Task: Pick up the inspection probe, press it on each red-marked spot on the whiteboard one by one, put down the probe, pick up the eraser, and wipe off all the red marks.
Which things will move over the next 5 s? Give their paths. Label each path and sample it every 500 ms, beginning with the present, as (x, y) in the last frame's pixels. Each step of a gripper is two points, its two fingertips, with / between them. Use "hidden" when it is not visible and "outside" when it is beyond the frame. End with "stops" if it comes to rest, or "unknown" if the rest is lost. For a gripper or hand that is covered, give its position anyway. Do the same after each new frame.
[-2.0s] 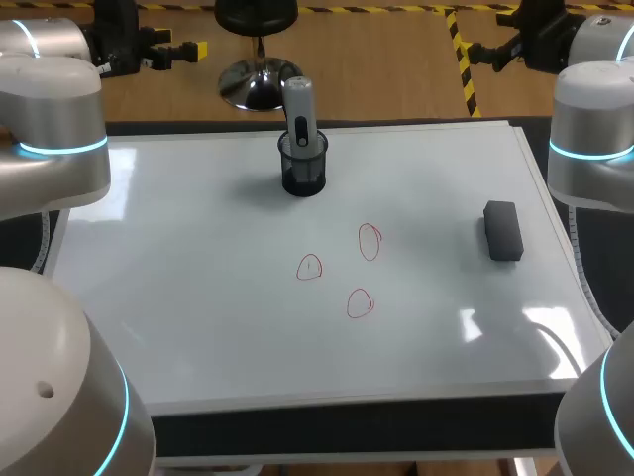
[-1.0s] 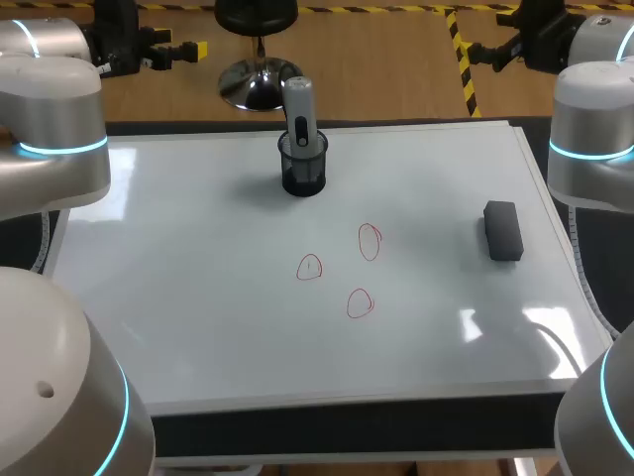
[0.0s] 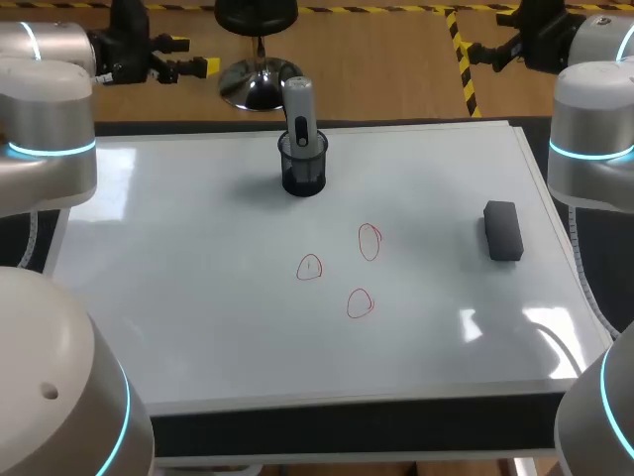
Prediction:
robot's left gripper: (190, 43)/(216, 59) (211, 54)/(231, 73) (228, 62)/(240, 83) (235, 72)/(241, 93) (246, 79)/(248, 100) (261, 84)/(262, 104) (275, 87)/(274, 106) (287, 92)/(284, 112) (291, 100)/(286, 119) (298, 103)/(292, 122) (312, 108)/(305, 128)

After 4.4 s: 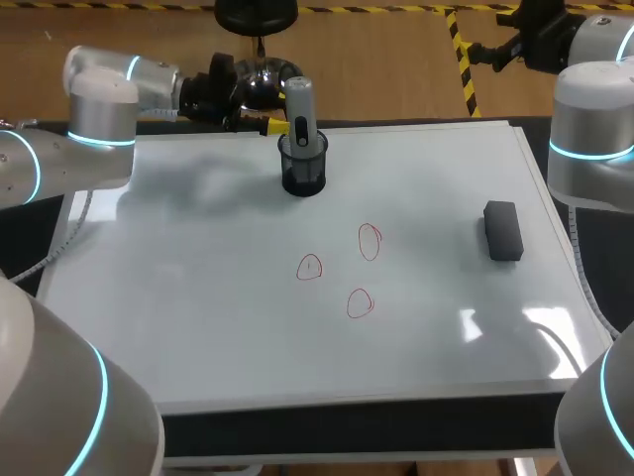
robot's left gripper: (295, 104)/(290, 123) (310, 107)/(303, 127) (314, 109)/(307, 128) (312, 113)/(308, 125) (309, 113)/(305, 125) (310, 113)/(307, 127) (311, 115)/(309, 131) (313, 117)/(311, 134) (313, 116)/(313, 134) (313, 116)/(314, 134) (312, 107)/(312, 126)

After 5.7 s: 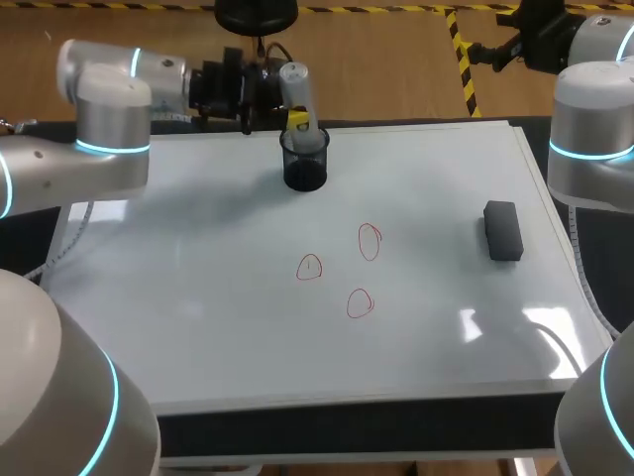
grey inspection probe: (300, 111) (298, 107) (300, 99) (298, 89) (296, 84) (300, 86) (311, 92) (319, 100) (313, 117) (305, 145) (304, 170)
robot's left gripper: (308, 92)/(308, 112) (307, 88)/(306, 108) (309, 80)/(308, 101) (307, 66)/(306, 88) (306, 65)/(304, 87) (306, 65)/(304, 87) (324, 74)/(321, 97) (332, 80)/(329, 103) (325, 96)/(322, 119) (315, 124)/(312, 147) (319, 150)/(316, 174)

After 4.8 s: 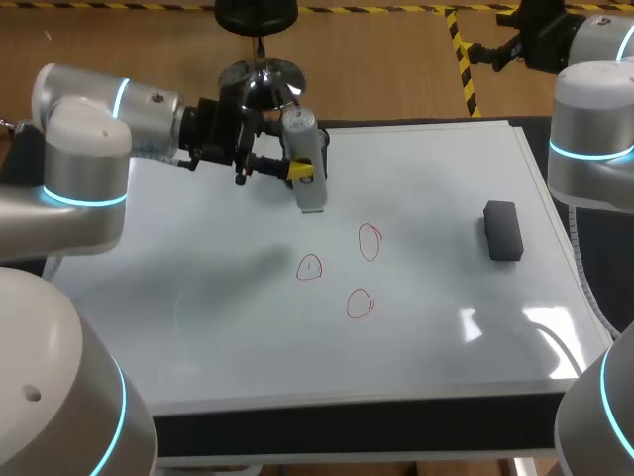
grey inspection probe: (305, 161) (302, 183) (299, 205) (296, 216) (293, 226) (298, 231) (302, 232) stops
robot's left gripper: (317, 141)/(314, 164) (318, 163)/(315, 187) (310, 185)/(308, 209) (307, 195)/(304, 218) (302, 206)/(300, 229) (311, 211)/(307, 234) (318, 212)/(314, 235) (316, 216)/(312, 239) stops

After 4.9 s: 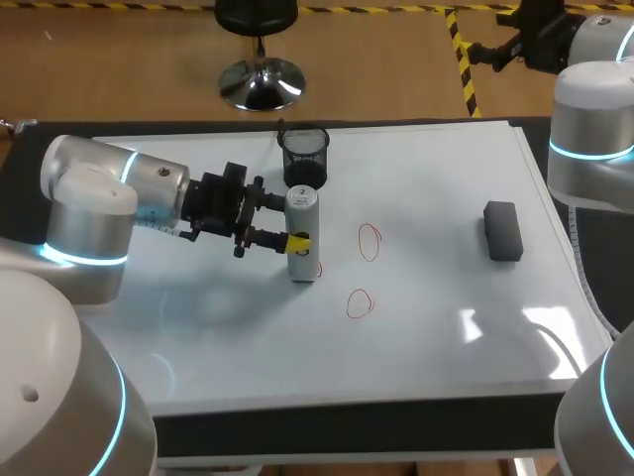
robot's right gripper: (460, 45)/(492, 20) (476, 38)/(509, 7) (487, 36)/(517, 3) (498, 39)/(531, 10) (525, 59)/(561, 36) (526, 59)/(562, 36) (525, 58)/(561, 35) (539, 65)/(581, 45) (548, 91)/(594, 76) (542, 110)/(590, 98) (542, 111)/(591, 98)

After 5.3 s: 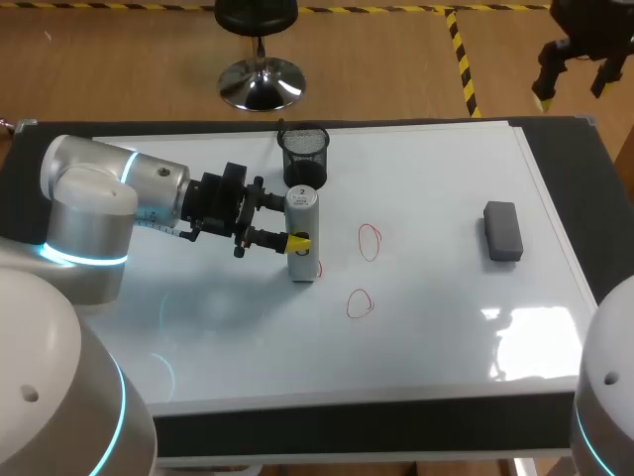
robot's right gripper: (542, 111)/(591, 98) (534, 129)/(583, 119) (524, 154)/(573, 145) (511, 173)/(561, 166) (497, 191)/(546, 186) (487, 199)/(534, 196) (493, 209)/(539, 207) (492, 223)/(538, 222) (480, 240)/(526, 237) (473, 241)/(519, 239) (470, 240)/(517, 238)

